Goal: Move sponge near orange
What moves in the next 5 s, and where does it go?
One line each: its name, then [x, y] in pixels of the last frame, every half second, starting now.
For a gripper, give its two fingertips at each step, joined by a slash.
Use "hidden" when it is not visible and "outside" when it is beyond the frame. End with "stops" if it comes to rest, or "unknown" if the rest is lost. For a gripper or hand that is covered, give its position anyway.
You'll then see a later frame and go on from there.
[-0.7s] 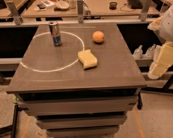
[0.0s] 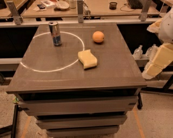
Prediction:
robot gripper: [145, 76]/[148, 29] [131, 79]/[137, 36] [116, 82]/[126, 42] [105, 83]/[119, 47] [99, 81]/[118, 50] [94, 79]/[116, 51] [90, 77]/[113, 51] [86, 76]/[110, 50] [82, 74]/[105, 49] [79, 72]/[99, 50] [81, 68]/[95, 53]

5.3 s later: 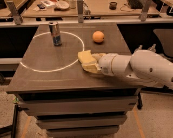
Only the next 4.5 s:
yellow sponge: [88, 60] [95, 62] [108, 64] [123, 63] [131, 59] [133, 53] [128, 46] [124, 39] [119, 36] [114, 37]
robot gripper: [83, 65]/[92, 55] [92, 67]/[100, 59] [104, 69]/[114, 62] [118, 68]/[129, 61] [125, 63]/[137, 58] [127, 57]/[138, 52] [124, 50]/[133, 45] [121, 43]/[129, 38] [117, 40]/[125, 35] [112, 39]/[119, 35]

